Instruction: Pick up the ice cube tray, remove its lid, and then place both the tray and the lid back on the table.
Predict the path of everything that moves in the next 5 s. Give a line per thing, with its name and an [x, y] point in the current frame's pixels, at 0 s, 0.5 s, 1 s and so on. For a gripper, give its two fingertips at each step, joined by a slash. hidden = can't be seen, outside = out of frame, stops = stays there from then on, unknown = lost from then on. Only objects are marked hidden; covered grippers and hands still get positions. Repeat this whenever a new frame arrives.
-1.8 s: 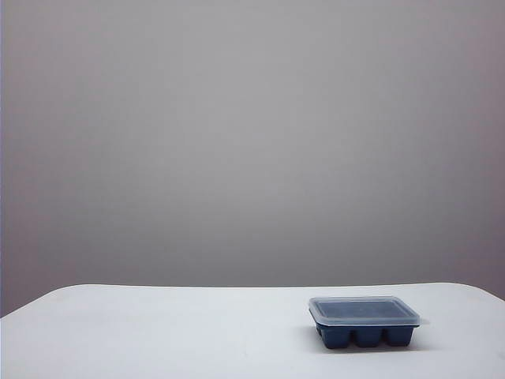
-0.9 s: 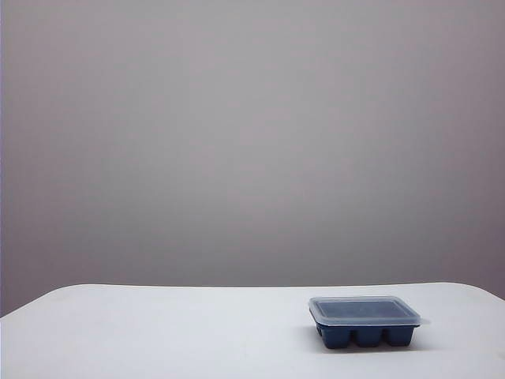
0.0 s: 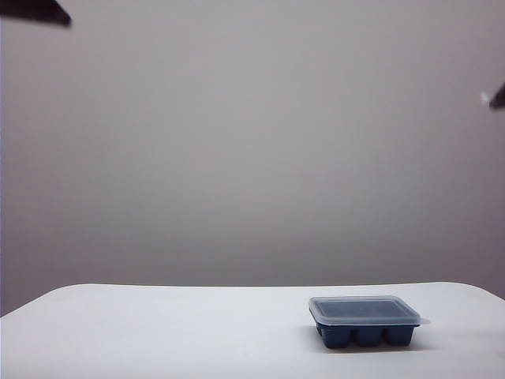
dark blue ice cube tray: [365, 324] [365, 324] [365, 324] [365, 324] [365, 324] [355, 301] [326, 231] [267, 128] [225, 78] [218, 76] [217, 81]
clear plastic lid: [365, 311] [365, 311] [365, 311] [365, 311] [365, 311] [356, 289] [328, 220] [271, 117] [230, 66] [223, 64] [222, 70]
robot's left gripper: [72, 35]/[73, 34] [125, 61]/[126, 61] [134, 99]/[135, 98] [135, 96]/[136, 96] [135, 97]/[136, 96] [134, 98]/[136, 97] [131, 99]/[149, 83] [165, 92]/[173, 96] [173, 84]/[184, 89] [176, 88]/[187, 87] [173, 88]/[187, 88]
robot's right gripper: [494, 112]/[494, 112] [460, 211]/[465, 220] [426, 253]/[437, 271] [397, 290]/[411, 308] [399, 299]/[409, 311] [401, 301]/[403, 303] [369, 223]/[370, 225] [299, 104]/[299, 106] [261, 88]/[261, 90] stops

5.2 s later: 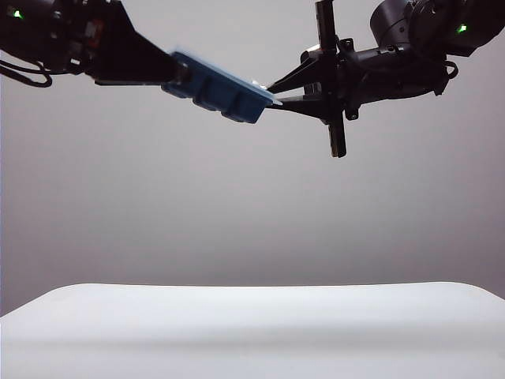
dark blue ice cube tray: [217, 88] [204, 79] [200, 78] [202, 81] [203, 81] [220, 88] [202, 87] [201, 77] [209, 94] [211, 86] [210, 87]
clear plastic lid: [223, 77] [210, 67] [206, 66] [208, 68] [210, 69] [226, 77] [208, 76] [205, 64] [213, 81] [214, 74] [213, 74]
robot's left gripper: [173, 80]/[190, 78] [175, 89]/[192, 87] [174, 80]/[195, 81] [175, 82]/[193, 82] [182, 83]/[195, 84] [199, 91]/[212, 92] [175, 94]/[190, 97] [180, 81]/[191, 82] [186, 97]/[197, 98] [186, 91]/[197, 91] [186, 93]/[197, 93]
robot's right gripper: [259, 94]/[259, 96] [249, 86]/[250, 88] [246, 85]/[246, 88] [244, 86]/[244, 88] [242, 86]/[243, 89] [258, 80]/[261, 96] [302, 66]/[303, 97] [273, 71]/[275, 100] [272, 73]/[274, 98] [267, 76]/[268, 93] [265, 84]/[265, 88]

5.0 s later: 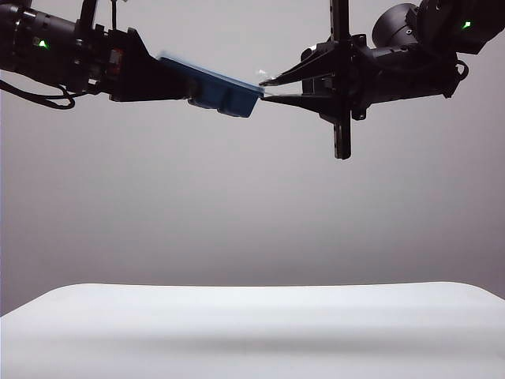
dark blue ice cube tray: [210, 87] [206, 88] [206, 88] [207, 88] [206, 90] [205, 102] [192, 122] [165, 161] [136, 215] [162, 266] [162, 300]
clear plastic lid: [213, 74] [210, 74] [210, 74] [210, 74] [209, 74] [206, 69] [307, 269] hidden hidden hidden hidden
robot's left gripper: [186, 93]/[197, 93] [184, 95]/[195, 95] [187, 97]/[197, 96] [184, 94]/[196, 96] [183, 93]/[195, 95] [183, 106]/[194, 107] [171, 125]/[182, 126] [136, 158]/[143, 163] [113, 210]/[115, 215] [156, 252]/[155, 258] [159, 277]/[158, 295]
robot's right gripper: [265, 84]/[265, 88] [267, 86]/[267, 86] [263, 79]/[264, 91] [264, 79]/[265, 91] [266, 87]/[266, 88] [260, 65]/[260, 66] [330, 71]/[330, 71] [341, 114]/[341, 114] [409, 210]/[409, 210] [391, 206]/[391, 206] [385, 214]/[385, 214]

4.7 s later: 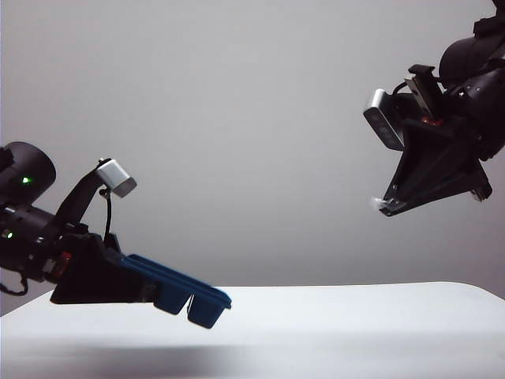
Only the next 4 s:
dark blue ice cube tray: [174, 290] [152, 309] [136, 324] stops
robot's left gripper: [158, 288]/[155, 297] [159, 270]/[160, 293] [135, 207]/[150, 232] [46, 114]/[80, 121] outside outside outside outside outside
robot's right gripper: [387, 205]/[387, 206] [384, 220]/[384, 221] [376, 211]/[376, 211] [402, 166]/[403, 166] outside outside outside outside outside

